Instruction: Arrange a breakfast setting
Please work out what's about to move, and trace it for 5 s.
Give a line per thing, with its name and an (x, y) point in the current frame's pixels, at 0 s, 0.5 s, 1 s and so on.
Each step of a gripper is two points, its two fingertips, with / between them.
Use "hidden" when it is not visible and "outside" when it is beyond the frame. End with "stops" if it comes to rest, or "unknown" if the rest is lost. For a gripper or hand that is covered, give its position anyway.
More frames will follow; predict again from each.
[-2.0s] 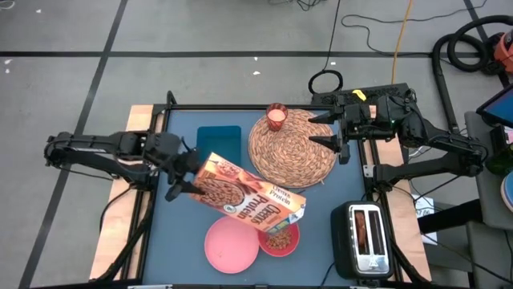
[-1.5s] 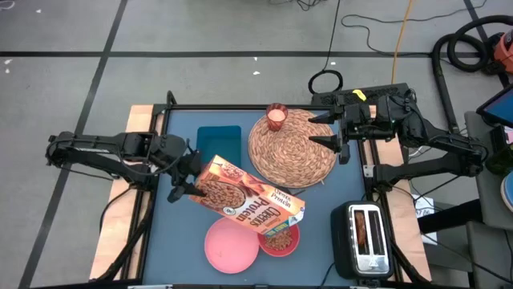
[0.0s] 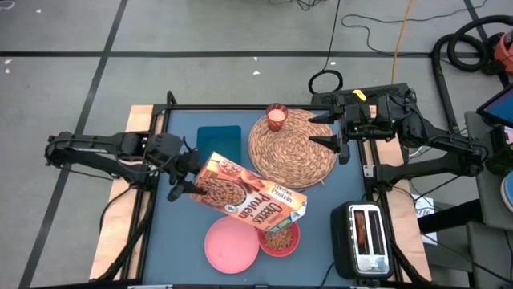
orange Cheerios cereal box: (247, 193) (247, 193) (247, 193) (246, 192) (242, 183) (232, 172) (222, 154) (219, 113) (225, 104) (233, 104) (241, 104)
robot's left gripper: (211, 182)/(206, 194) (211, 182)/(206, 194) (211, 181)/(206, 193) (210, 181)/(206, 193) (205, 172)/(198, 185) (200, 167)/(193, 180) (196, 155)/(190, 170) (193, 124)/(192, 141) (206, 121)/(206, 140) (213, 123)/(214, 142) (218, 120)/(220, 138)
robot's right gripper: (310, 137)/(310, 121) (310, 137)/(310, 121) (310, 137)/(310, 121) (310, 137)/(310, 121) (310, 137)/(310, 121) (310, 137)/(310, 121) (309, 137)/(309, 121) (283, 139)/(284, 123) (259, 141)/(257, 124) (252, 140)/(249, 122) (258, 140)/(255, 120)

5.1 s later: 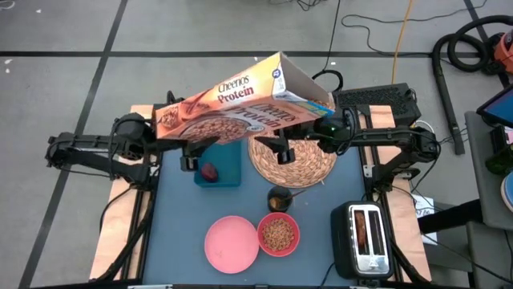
orange Cheerios cereal box: (243, 104) (249, 106) (253, 107) (252, 105) (256, 98) (277, 81) (317, 58) (334, 66) (336, 83) (342, 94) (348, 100)
robot's left gripper: (222, 120)/(224, 138) (230, 124)/(232, 141) (231, 124)/(233, 141) (231, 124)/(233, 141) (231, 123)/(234, 147) stops
robot's right gripper: (258, 137)/(255, 117) (258, 133)/(256, 114) (257, 129)/(256, 119) (257, 128)/(256, 120) (258, 122)/(258, 115) (286, 98)/(288, 92) (322, 90)/(326, 85) (342, 98)/(347, 94) (341, 114)/(346, 111) (348, 123)/(352, 121) (353, 126)/(357, 125)

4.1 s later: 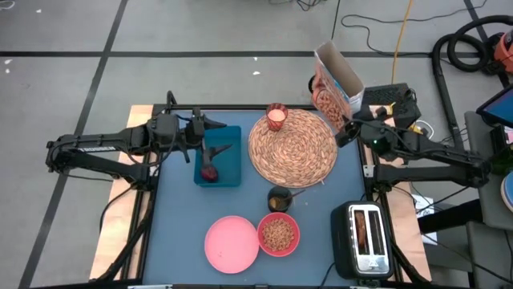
orange Cheerios cereal box: (337, 87) (343, 96) (350, 101) (350, 105) (350, 108) stops
robot's right gripper: (344, 115)/(349, 112) (349, 124)/(354, 122) (352, 129)/(357, 128) (350, 134)/(355, 133) (348, 136)/(354, 135) (340, 144)/(354, 140) stops

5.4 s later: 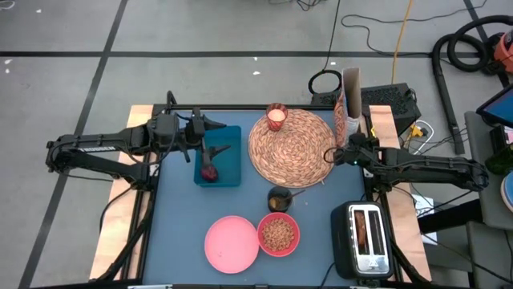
orange Cheerios cereal box: (348, 109) (347, 109) (344, 109) (334, 109) (331, 109) (348, 109) (348, 108) (349, 108) stops
robot's right gripper: (337, 145)/(352, 139) (336, 144)/(353, 139) (334, 144)/(351, 137) (332, 143)/(350, 135) (333, 140)/(351, 134) (337, 134)/(355, 131) (336, 131)/(354, 127) (340, 119)/(359, 115) (348, 108)/(368, 103) (362, 98)/(383, 94) (360, 102)/(376, 92)

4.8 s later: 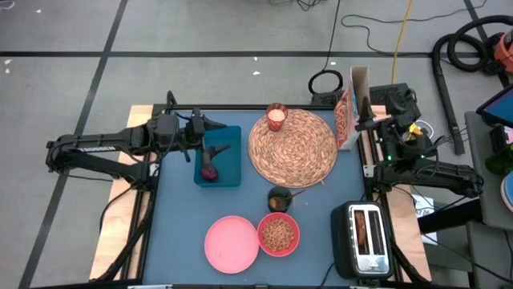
robot's right gripper: (365, 97)/(384, 93) (357, 113)/(368, 97) (341, 140)/(341, 118) (343, 152)/(335, 128) (323, 156)/(316, 135) (318, 188)/(308, 174) (305, 218)/(301, 208) (295, 230)/(296, 218) (295, 235)/(301, 222) (292, 237)/(301, 223) (290, 232)/(301, 219)

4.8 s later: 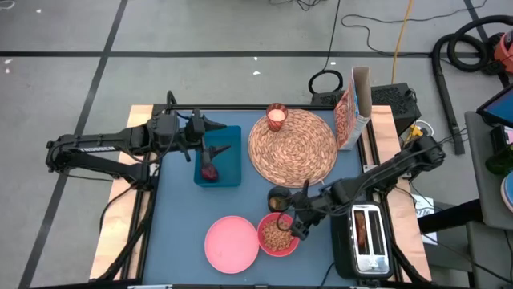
pink bowl of cereal: (278, 234) (278, 234) (278, 234) (278, 234) (278, 234) (278, 234) (280, 239) (282, 241) (283, 236) (287, 216) (286, 197)
robot's right gripper: (291, 235)/(301, 222) (289, 230)/(300, 218) (288, 231)/(300, 219) (286, 236)/(298, 224) (285, 237)/(297, 224) (288, 234)/(295, 227) (290, 232)/(292, 229) (291, 230)/(291, 230) (292, 229)/(292, 229) (296, 210)/(296, 210) (296, 193)/(296, 193)

